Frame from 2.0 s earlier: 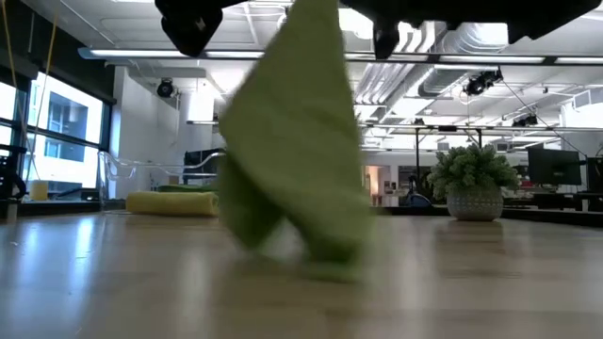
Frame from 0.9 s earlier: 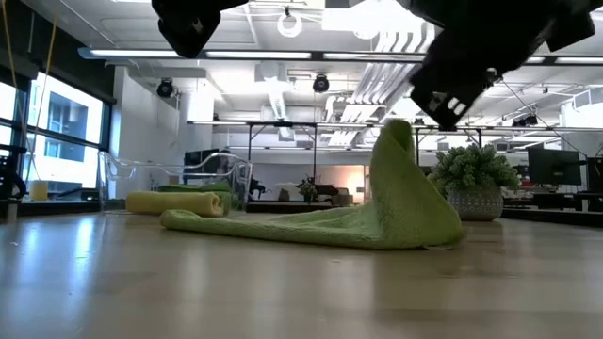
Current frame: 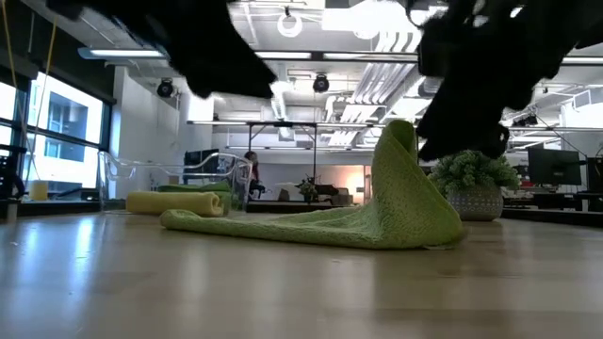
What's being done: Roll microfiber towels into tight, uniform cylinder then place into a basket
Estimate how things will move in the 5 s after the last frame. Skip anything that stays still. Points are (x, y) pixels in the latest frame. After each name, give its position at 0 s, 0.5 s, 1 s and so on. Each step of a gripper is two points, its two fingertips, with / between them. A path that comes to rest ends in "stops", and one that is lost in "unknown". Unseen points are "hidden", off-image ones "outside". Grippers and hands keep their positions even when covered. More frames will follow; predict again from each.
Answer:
green microfiber towel: (363, 209) (363, 209) (360, 216) (353, 220) (353, 222) (315, 230) (312, 234) (301, 238) (288, 242) (280, 245) (280, 245)
left gripper: (270, 98)/(276, 79) (279, 214)/(285, 209) (275, 224)/(281, 219) (267, 224)/(275, 218) (265, 227)/(272, 221) (242, 225)/(250, 220) (240, 227)/(245, 223) (209, 226)/(216, 222) (190, 226)/(199, 222) stops
right gripper: (417, 132)/(423, 159) (424, 209)/(433, 217) (413, 209)/(420, 213) (372, 204)/(380, 205) (387, 219)/(395, 222) (370, 223)/(378, 226) (384, 228)/(391, 232) (377, 184)/(382, 191) (371, 189)/(376, 195) (366, 179)/(371, 184) (394, 186)/(408, 192)

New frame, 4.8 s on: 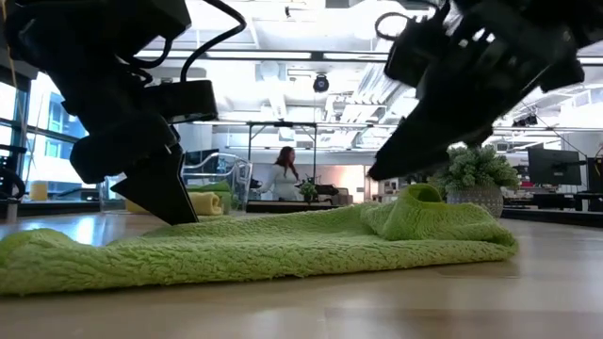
green microfiber towel: (280, 245) (280, 245) (280, 245) (291, 243) (348, 231) (398, 210) (387, 175) (377, 141) (333, 162) (332, 186) (327, 197)
left gripper: (189, 227)/(198, 223) (189, 227)/(198, 223) (189, 227)/(198, 223) (191, 225)/(199, 221) (212, 202)/(218, 197) (264, 142)/(269, 136) (276, 121)/(283, 114) (289, 101)/(296, 92) (291, 102)/(306, 76) (295, 121)/(303, 108) (289, 119)/(296, 111)
right gripper: (368, 173)/(375, 180) (433, 205)/(458, 209) (443, 211)/(460, 212) (447, 208)/(458, 209) (435, 176)/(442, 180) (440, 148)/(449, 153) outside outside (395, 8)/(403, 16) (399, 47)/(406, 54) (416, 55)/(445, 73)

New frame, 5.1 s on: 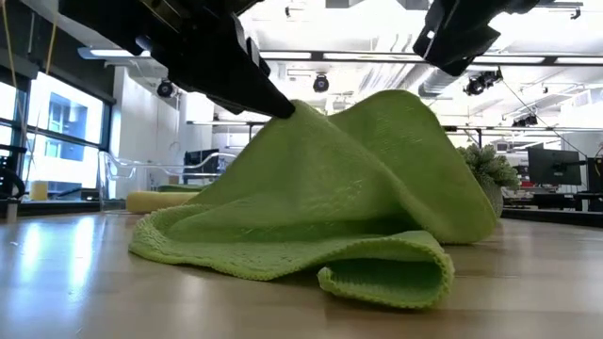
green microfiber towel: (325, 200) (324, 209) (323, 218) (325, 222) (312, 231) (309, 235) (309, 235) (311, 233) (319, 223) (331, 208) (334, 185)
left gripper: (287, 118)/(294, 109) (296, 125)/(303, 117) (305, 133)/(312, 125) (283, 167)/(289, 162) (267, 186)/(273, 182) (265, 190)/(270, 185) (265, 191)/(270, 186) (266, 191)/(271, 186) (270, 190)/(277, 185) (295, 169)/(297, 163) (285, 180)/(274, 168)
right gripper: (420, 55)/(455, 75) (386, 97)/(409, 112) (353, 140)/(363, 148) (393, 167)/(400, 171) (343, 133)/(351, 142) (331, 178)/(337, 185) (331, 210)/(337, 224) (333, 209)/(339, 214) (345, 169)/(351, 175) (355, 126)/(361, 132) (363, 76)/(369, 83)

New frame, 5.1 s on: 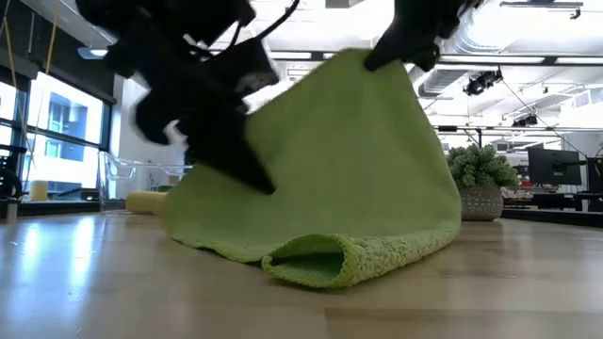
green microfiber towel: (332, 179) (334, 179) (349, 186) (350, 186) (331, 152) (308, 122) (310, 128) (298, 149) (308, 153) (320, 171) (339, 197)
left gripper: (271, 193)/(256, 179) (219, 226)/(215, 200) (229, 224)/(232, 217) (227, 201)/(232, 194) (225, 122)/(230, 116) (227, 42)/(232, 37) (226, 43)/(231, 37) (242, 69)/(246, 64) (220, 95)/(226, 89) (200, 135)/(208, 130) (228, 161)/(234, 157)
right gripper: (365, 64)/(370, 71) (379, 70)/(383, 76) (395, 86)/(400, 92) (397, 85)/(402, 92) (392, 54)/(397, 60) (371, 24)/(376, 32) (371, 28)/(376, 36) (367, 76)/(371, 84) (377, 85)/(382, 93) (404, 96)/(411, 105) (420, 148)/(426, 157)

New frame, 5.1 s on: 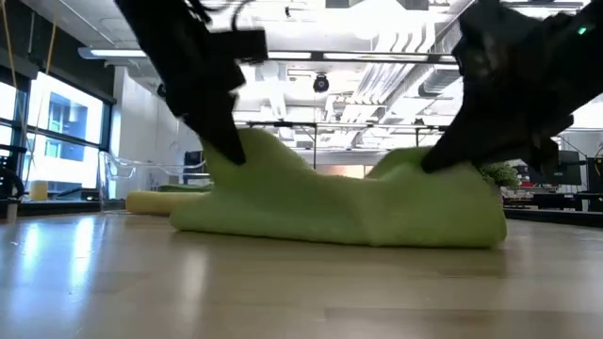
green microfiber towel: (344, 202) (341, 212) (341, 217) (341, 219) (343, 219) (343, 218) (341, 218) (340, 218) (333, 219) stops
left gripper: (239, 165)/(245, 160) (249, 197)/(256, 193) (265, 201)/(271, 198) (268, 212)/(275, 209) (269, 210)/(276, 208) (269, 208)/(275, 205) (269, 207)/(275, 204) (267, 208)/(273, 205) (255, 209)/(261, 206) (239, 203)/(245, 200) (239, 216)/(250, 214)
right gripper: (421, 164)/(427, 172) (425, 185)/(430, 191) (428, 198)/(433, 205) (431, 205)/(437, 211) (434, 205)/(440, 211) (433, 204)/(438, 209) (461, 203)/(475, 206) (435, 180)/(449, 188) (421, 216)/(433, 218) (420, 215)/(431, 218) (408, 210)/(420, 213)

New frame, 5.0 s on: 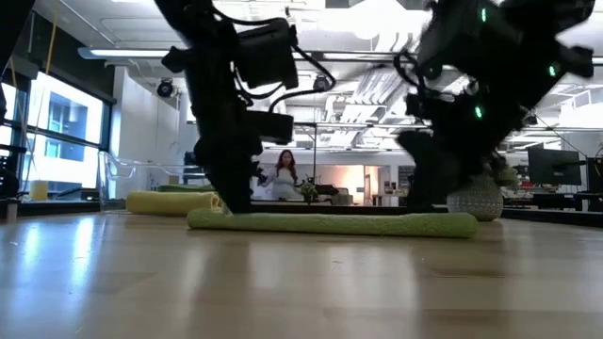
green microfiber towel: (332, 223) (342, 227) (336, 231) (338, 232) (375, 237) (396, 238) (400, 241) (405, 244) (409, 248) (413, 252) (415, 253)
left gripper: (239, 216)/(250, 214) (254, 216)/(264, 214) (278, 211)/(285, 207) (254, 231)/(262, 228) (305, 223)/(315, 217) (355, 192)/(364, 186) (344, 224)/(351, 219) (329, 231)/(339, 224) (310, 231)/(324, 222) (290, 232)/(308, 219) (265, 240)/(285, 228)
right gripper: (408, 210)/(420, 213) (408, 191)/(424, 199) (410, 214)/(432, 217) (385, 179)/(393, 181) (421, 126)/(428, 131) (477, 130)/(485, 135) stops

